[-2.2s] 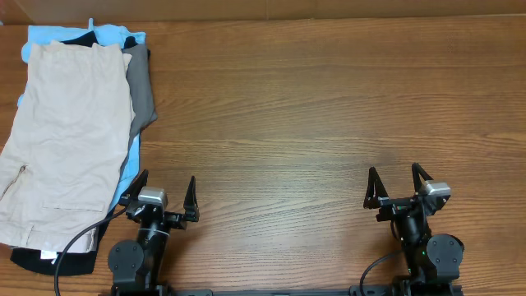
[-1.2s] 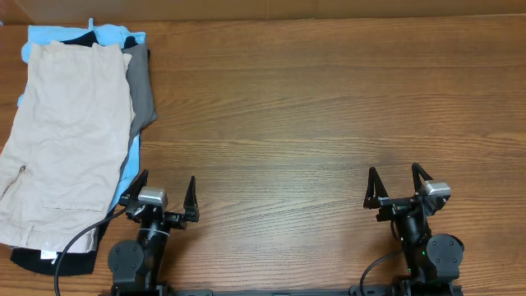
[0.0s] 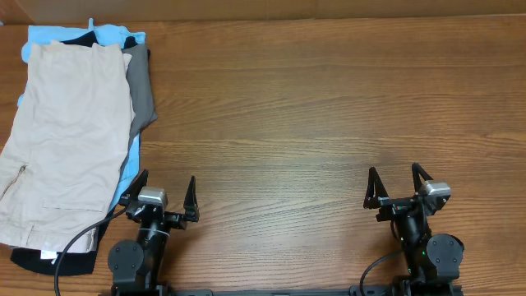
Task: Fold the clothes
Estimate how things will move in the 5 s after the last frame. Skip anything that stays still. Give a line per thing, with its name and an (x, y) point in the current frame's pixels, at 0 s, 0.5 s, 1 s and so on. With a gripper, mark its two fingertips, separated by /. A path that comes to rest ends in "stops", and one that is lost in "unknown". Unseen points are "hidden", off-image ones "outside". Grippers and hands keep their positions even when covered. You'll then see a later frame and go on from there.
robot's left gripper: (148, 171)/(192, 177) (148, 171)/(192, 177) (148, 171)/(192, 177) (148, 171)/(192, 177) (148, 171)/(192, 177) (155, 167)/(198, 178) (153, 163)/(198, 175) (151, 134)/(197, 148) (146, 113)/(192, 125) (144, 92)/(189, 107) (133, 101)/(176, 109)
robot's right gripper: (372, 168)/(413, 165) (372, 168)/(413, 165) (372, 168)/(413, 165) (372, 168)/(413, 165) (372, 168)/(413, 164) (371, 167)/(413, 156) (375, 166)/(420, 152) (372, 142)/(417, 125) (355, 102)/(392, 89) (343, 81)/(374, 64) (336, 95)/(364, 92)

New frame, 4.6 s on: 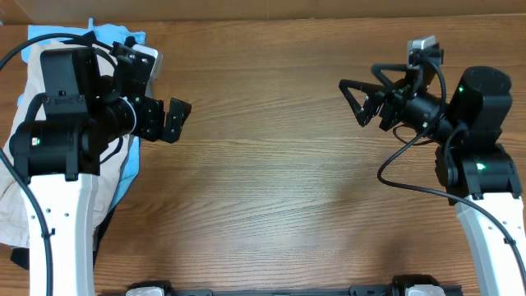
beige shorts: (67, 148) (67, 148) (67, 148) (67, 148) (67, 148) (67, 148) (68, 148) (68, 146) (171, 128) (271, 120) (272, 114)
robot's left gripper: (142, 93)/(187, 107) (123, 104)/(167, 108) (54, 130)/(94, 116) (90, 121)/(123, 115) (110, 140)/(133, 136) (122, 128)/(133, 127) (125, 123)/(125, 123) (136, 103)/(136, 103) (234, 84)/(234, 84) (304, 79)/(326, 91) (227, 37)/(266, 45)
robot's right gripper: (341, 85)/(371, 70) (336, 96)/(365, 95) (336, 97)/(366, 96) (336, 98)/(366, 97) (338, 101)/(369, 101) (339, 100)/(371, 101) (340, 100)/(371, 100) (340, 99)/(370, 100) (374, 91)/(402, 98) (404, 92)/(432, 105) (389, 95)/(417, 106)

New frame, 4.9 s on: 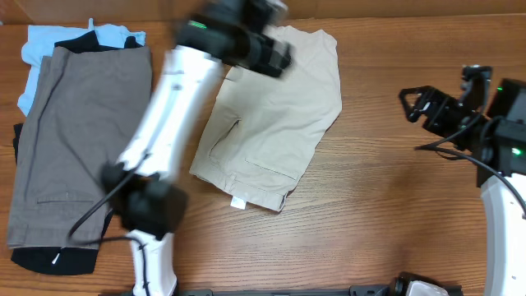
robot's left gripper: (252, 50)/(289, 61) (117, 42)/(160, 35) (130, 63)/(170, 58) (160, 71)/(201, 71) stops
robot's right gripper: (399, 94)/(427, 106) (292, 124)/(327, 116) (279, 169)/(308, 162) (288, 170)/(305, 169) (302, 173)/(312, 174) (328, 179)/(338, 182) (361, 179)/(371, 183) (367, 140)/(381, 146) (324, 141)/(349, 145) (287, 150)/(317, 147) (267, 180)/(293, 174)

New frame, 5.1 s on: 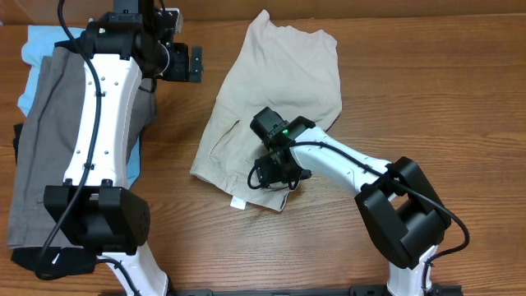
beige shorts: (272, 114) (279, 113) (303, 111) (318, 109) (319, 109) (324, 110) (328, 110) (332, 110) (332, 110) (333, 110) (336, 91)
robot's left gripper: (161, 69)/(202, 70) (161, 69)/(202, 70) (161, 69)/(202, 69) (154, 66)/(195, 63) (136, 69)/(177, 64) (138, 72)/(178, 67) (208, 104)/(243, 103) (275, 148)/(310, 155) (275, 171)/(305, 170) (297, 184)/(298, 184) (272, 118)/(272, 118)
robot's right gripper: (267, 182)/(294, 176) (286, 180)/(315, 177) (324, 165)/(353, 170) (283, 143)/(315, 139) (265, 170)/(294, 159) (305, 159)/(306, 159) (359, 107)/(361, 107) (403, 102)/(404, 103) stops

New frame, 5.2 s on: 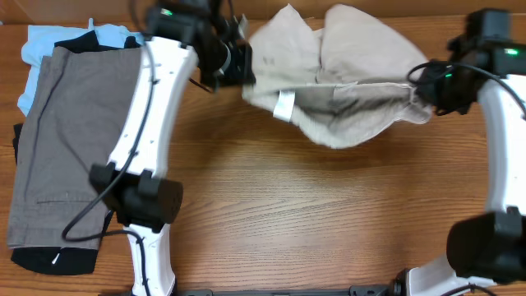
beige shorts: (337, 78) (334, 68) (321, 112) (312, 160) (307, 178) (308, 155) (306, 136) (306, 132) stops
robot's left gripper: (252, 74)/(252, 74) (227, 17)/(228, 17) (181, 48)/(183, 48) (121, 128)/(123, 128) (186, 112)/(187, 112) (217, 91)/(218, 91) (213, 23)/(248, 15) (210, 47)/(249, 43) (213, 60)/(252, 59) stops
robot's right gripper: (426, 93)/(427, 94) (467, 64)/(468, 65) (473, 86)/(474, 87) (502, 181)/(504, 181) (441, 145)/(442, 145) (387, 100)/(388, 101) (363, 30)/(397, 38) (355, 59)/(389, 70) (331, 67)/(365, 79) (336, 77)/(372, 88) (337, 84)/(371, 94)

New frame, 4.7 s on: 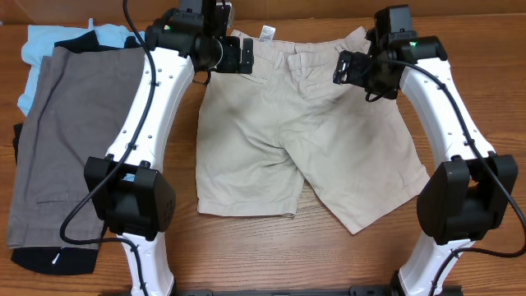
beige shorts: (306, 130) (306, 130) (306, 130) (324, 136) (343, 142) (356, 146) (356, 146) (356, 146) (324, 147) (299, 148) (295, 148)
robot's left gripper: (213, 60)/(252, 60) (213, 62)/(251, 64) (211, 68)/(249, 72) (211, 68)/(249, 72) (211, 67)/(249, 72) (234, 44)/(268, 54) (250, 70)/(280, 82) (267, 77)/(271, 79) (230, 92)/(231, 93) (179, 122)/(193, 122) (173, 62)/(200, 62)
robot's right gripper: (336, 77)/(372, 88) (338, 100)/(372, 112) (337, 145)/(371, 160) (342, 154)/(371, 171) (408, 144)/(424, 171) (429, 127)/(453, 156) (401, 103)/(433, 125) (390, 106)/(421, 124) (376, 108)/(406, 125) (363, 116)/(393, 135) (364, 123)/(397, 144)

